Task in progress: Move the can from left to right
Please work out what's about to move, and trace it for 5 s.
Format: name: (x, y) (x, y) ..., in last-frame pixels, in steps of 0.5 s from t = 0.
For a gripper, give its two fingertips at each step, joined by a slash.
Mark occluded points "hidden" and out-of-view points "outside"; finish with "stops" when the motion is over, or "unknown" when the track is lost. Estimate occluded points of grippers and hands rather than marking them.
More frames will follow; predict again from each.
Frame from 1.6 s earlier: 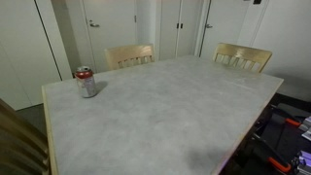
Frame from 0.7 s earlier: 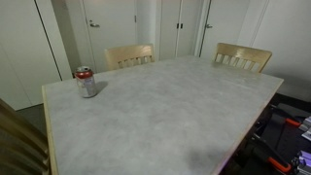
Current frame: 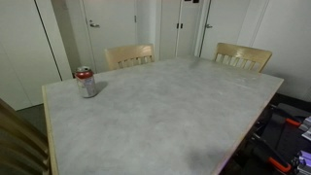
gripper: (193, 3)/(187, 1) (165, 8)/(157, 7) (137, 13)/(127, 13) (112, 21)/(99, 22) (108, 21)/(94, 23) (101, 32)/(86, 35) (95, 51)/(79, 56) (86, 56)/(70, 64) (87, 57)/(72, 65) (89, 62)/(75, 71) (90, 65)/(74, 73)

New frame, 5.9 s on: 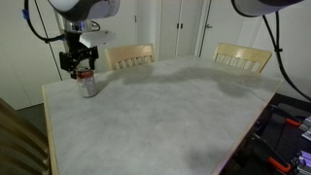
red and silver soda can: (86, 83) (86, 83) (84, 83) (83, 79) (87, 72) (96, 67) (105, 63) (114, 59) (125, 55) (137, 52) (148, 48)
gripper: (92, 69)/(76, 78) (91, 70)/(75, 78) (89, 71)/(77, 77) (88, 68)/(75, 74) (91, 60)/(78, 65) (98, 56)/(86, 61) (108, 54)/(97, 58) (118, 50)/(108, 53) (128, 45)/(118, 47) (138, 41)/(128, 42) (153, 41)/(145, 42)

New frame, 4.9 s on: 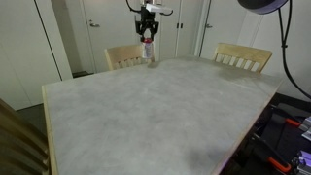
red and silver soda can: (147, 49) (157, 48) (166, 47) (174, 45) (174, 42) (178, 40) (190, 43) (203, 48) (216, 52) (215, 54) (214, 57)
gripper: (151, 41)/(143, 42) (163, 41)/(155, 42) (171, 40)/(163, 41) (180, 39)/(172, 41) (180, 34)/(172, 35) (180, 33)/(172, 34) (193, 36)/(185, 39) (208, 41)/(199, 44) (221, 46)/(211, 48) (225, 50)/(216, 51) (221, 52)/(213, 52)

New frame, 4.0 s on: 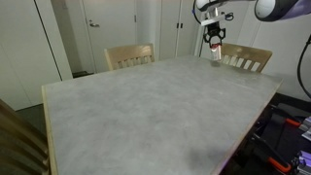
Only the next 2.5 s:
red and silver soda can: (216, 52) (215, 54) (214, 57) stops
gripper: (221, 46)/(211, 48) (225, 50)/(216, 51) (221, 52)/(213, 52) (217, 54)/(211, 53) stops

